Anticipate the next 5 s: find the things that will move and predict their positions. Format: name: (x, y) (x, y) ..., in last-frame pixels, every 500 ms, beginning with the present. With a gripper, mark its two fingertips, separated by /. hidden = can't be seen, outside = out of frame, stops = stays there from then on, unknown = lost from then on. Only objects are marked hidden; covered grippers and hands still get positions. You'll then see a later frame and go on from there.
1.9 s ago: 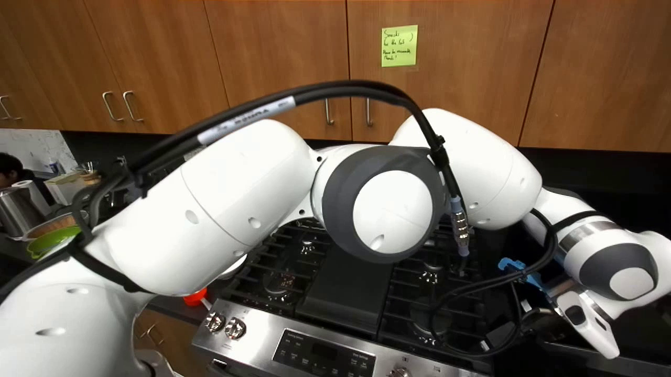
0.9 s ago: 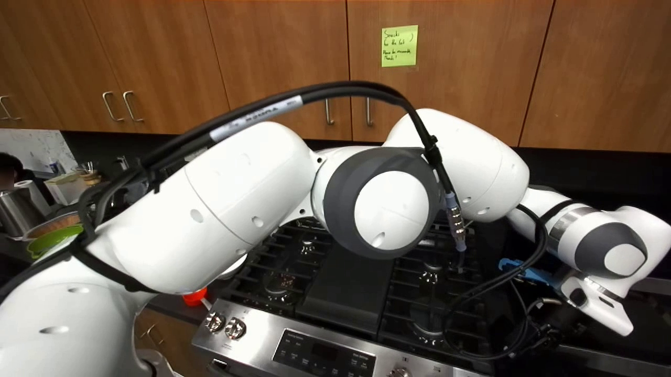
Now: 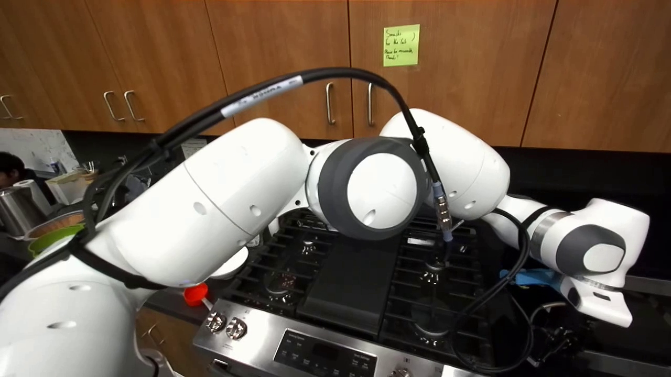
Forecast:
gripper: (533, 375)/(560, 368) outside/(567, 375) outside outside outside outside outside outside outside outside outside

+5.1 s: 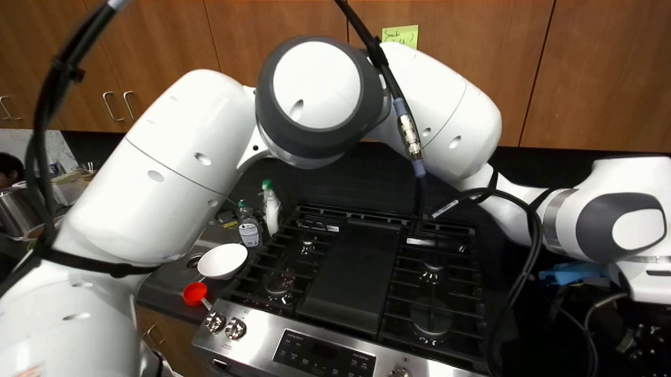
black cloth towel: hidden (643, 357) (652, 335) (655, 326) (655, 325) (658, 310) (646, 304) (626, 299) (620, 301) (615, 303) (620, 310)

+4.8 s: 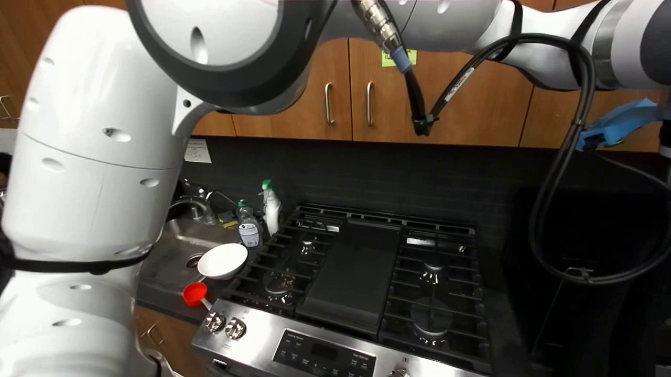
black cloth towel: (619, 309) (622, 312) (619, 309) (598, 277) (543, 268) (512, 311) (514, 340) (519, 343) (504, 327) (499, 314) (489, 313)
gripper: outside (650, 265)/(651, 264) (644, 249)/(645, 249) (653, 153)/(653, 153) (577, 146)/(577, 145) (538, 219)/(538, 219) (579, 286)/(579, 286) (592, 298)/(592, 297) (558, 250)/(558, 249) (529, 218)/(529, 217) (497, 192)/(496, 191)

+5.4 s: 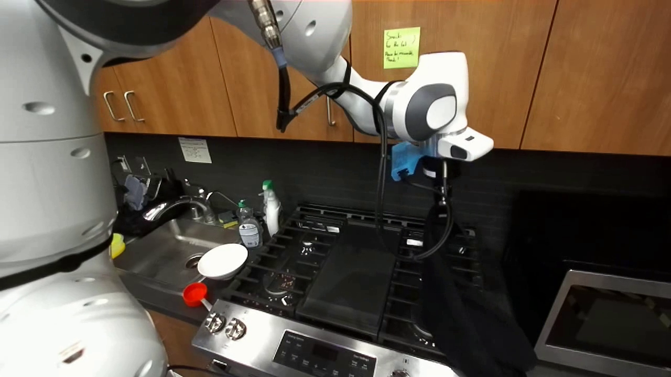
black cloth towel: (470, 318) (472, 329) (473, 335) (474, 338) (475, 341) (476, 341) (476, 342) (475, 342) (473, 341) (471, 340) (466, 338)
gripper: (444, 221)/(444, 220) (416, 262)/(416, 261) (425, 297)/(424, 295) (430, 305)/(427, 291) (445, 321)/(436, 297) (444, 325)/(435, 300) (456, 314)/(446, 291) (449, 330)/(440, 306) (442, 330)/(436, 314) (442, 320)/(440, 316) (438, 308)/(436, 305)

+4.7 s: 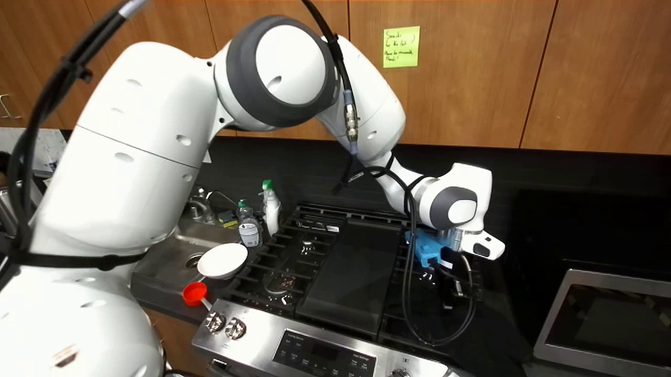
black cloth towel: (470, 339) (458, 334) (440, 323) (430, 314) (425, 320) (419, 334) (409, 338) (393, 329) (390, 325) (381, 314) (379, 309)
gripper: (444, 315)/(442, 311) (430, 303)/(427, 300) (401, 274)/(400, 272) (391, 266)/(389, 264) (376, 259)/(374, 257) (356, 316)/(353, 312) (347, 324)/(344, 321) (331, 296)/(327, 295) (334, 282)/(330, 281) (325, 260)/(321, 259) (326, 245)/(323, 244)

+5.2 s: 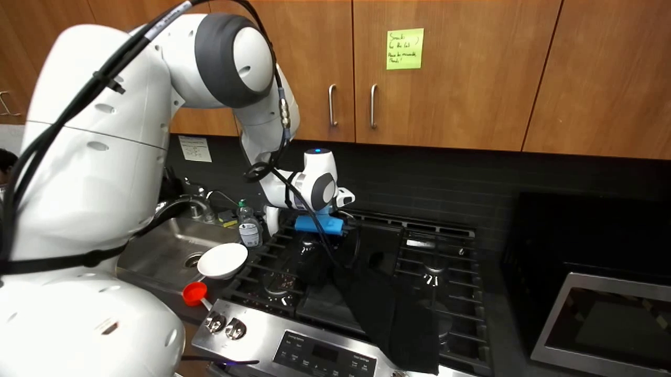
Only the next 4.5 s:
black cloth towel: (380, 309) (384, 313) (388, 315) (391, 316) (395, 317) (388, 301) (382, 289) (385, 297) (382, 314) (380, 320)
gripper: (333, 252)/(330, 251) (348, 265)/(344, 264) (352, 268)/(343, 263) (361, 271)/(347, 264) (363, 267)/(359, 265) (361, 246)/(358, 245) (353, 235)/(350, 234) (361, 245)/(358, 243) (357, 271)/(354, 269) (348, 293)/(345, 291)

